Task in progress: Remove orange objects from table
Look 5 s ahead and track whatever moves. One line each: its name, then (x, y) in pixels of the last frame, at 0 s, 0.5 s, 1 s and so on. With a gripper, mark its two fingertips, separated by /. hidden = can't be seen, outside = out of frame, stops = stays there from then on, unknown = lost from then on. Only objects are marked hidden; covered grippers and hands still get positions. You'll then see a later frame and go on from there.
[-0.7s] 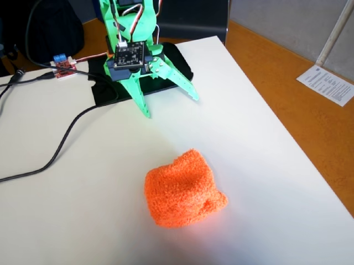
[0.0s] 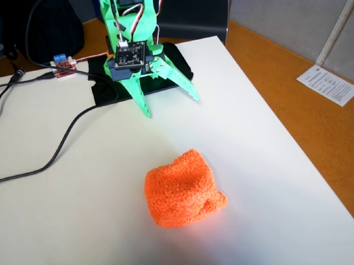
fuzzy orange cloth: (183, 191) (183, 191) (183, 191) (183, 191) (183, 191) (183, 191) (183, 192) (171, 201) (149, 225) (158, 223) (147, 228)
green gripper: (149, 117)/(198, 99) (149, 117)/(198, 99) (149, 117)/(198, 99) (150, 118)/(199, 99) (148, 131)/(199, 110) (141, 161)/(199, 135) (135, 192)/(198, 161) (126, 200)/(173, 174) (126, 203)/(147, 194) (138, 204)/(203, 179) (130, 210)/(185, 195)

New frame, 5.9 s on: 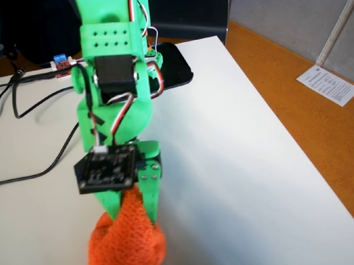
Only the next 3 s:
green gripper: (116, 220)/(153, 224) outside outside outside (150, 133)/(198, 109) (137, 119)/(187, 107) (137, 119)/(186, 108)

